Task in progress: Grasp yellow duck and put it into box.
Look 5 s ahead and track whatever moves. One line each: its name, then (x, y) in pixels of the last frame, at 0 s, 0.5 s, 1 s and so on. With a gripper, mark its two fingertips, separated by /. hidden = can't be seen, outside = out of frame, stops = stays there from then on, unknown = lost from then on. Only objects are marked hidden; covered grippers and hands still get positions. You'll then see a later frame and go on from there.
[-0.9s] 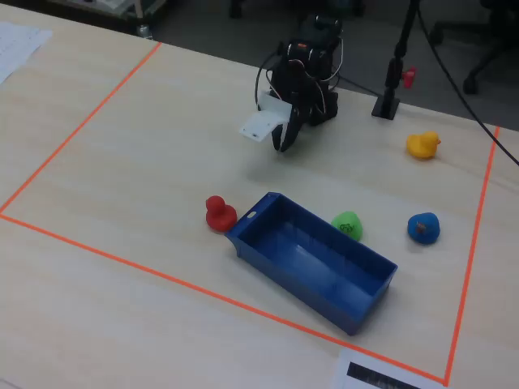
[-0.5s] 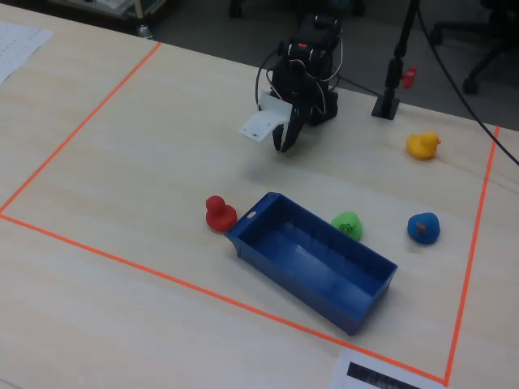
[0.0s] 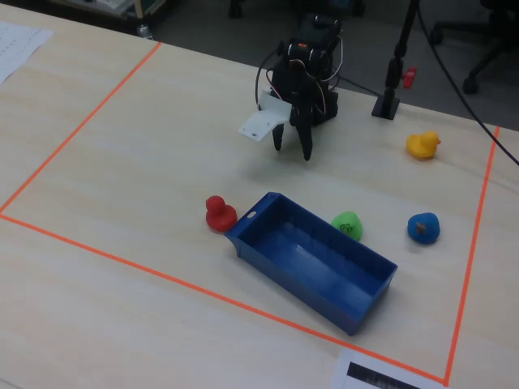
yellow rubber duck: (423, 145) (423, 145) (423, 145) (423, 145) (423, 145) (423, 145) (423, 145) (423, 145) (423, 145) hidden (371, 160)
gripper: (280, 153)/(303, 164) (280, 150)/(309, 164) (297, 124)/(331, 138) (342, 118)/(382, 129) (377, 121)/(417, 132) (381, 127)/(422, 138) (393, 126)/(434, 131) (401, 135)/(443, 139) (402, 138)/(442, 143) (400, 145)/(418, 148) (390, 144)/(396, 146)

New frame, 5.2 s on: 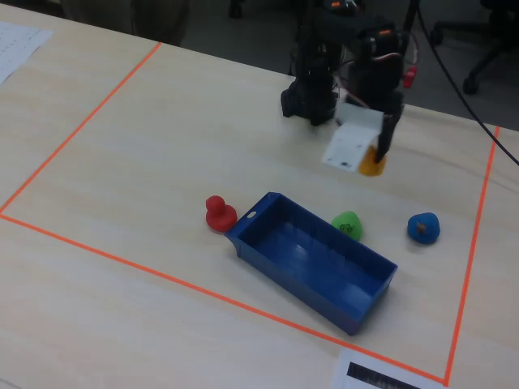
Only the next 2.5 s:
yellow rubber duck: (371, 160) (323, 211) (309, 243) (313, 254) stops
gripper: (365, 160)/(371, 162) (313, 219)/(317, 221) (301, 232)/(323, 245) (314, 164)/(321, 166) (290, 150)/(290, 150) (280, 152)/(280, 152)

